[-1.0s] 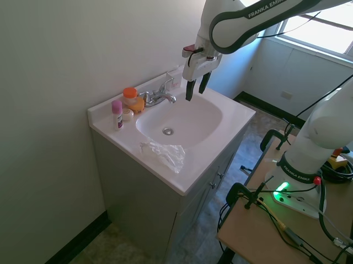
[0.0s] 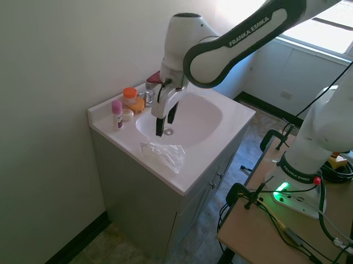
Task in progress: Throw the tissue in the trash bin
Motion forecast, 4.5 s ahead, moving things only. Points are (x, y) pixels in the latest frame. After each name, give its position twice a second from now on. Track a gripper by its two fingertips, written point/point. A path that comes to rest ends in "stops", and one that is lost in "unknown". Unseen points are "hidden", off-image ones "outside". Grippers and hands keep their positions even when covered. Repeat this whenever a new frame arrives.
crumpled translucent white tissue: (165, 155) (165, 155) (164, 155) (163, 145) (161, 136) (172, 106) (209, 72) (228, 71) hidden hidden
gripper: (171, 120)/(161, 132) (160, 142)/(151, 156) (158, 143)/(148, 157) (157, 146)/(151, 154) (155, 147)/(153, 149) (165, 87)/(165, 87) (224, 55)/(224, 55) (228, 75)/(228, 75) (223, 85)/(223, 85) (223, 84)/(220, 83)

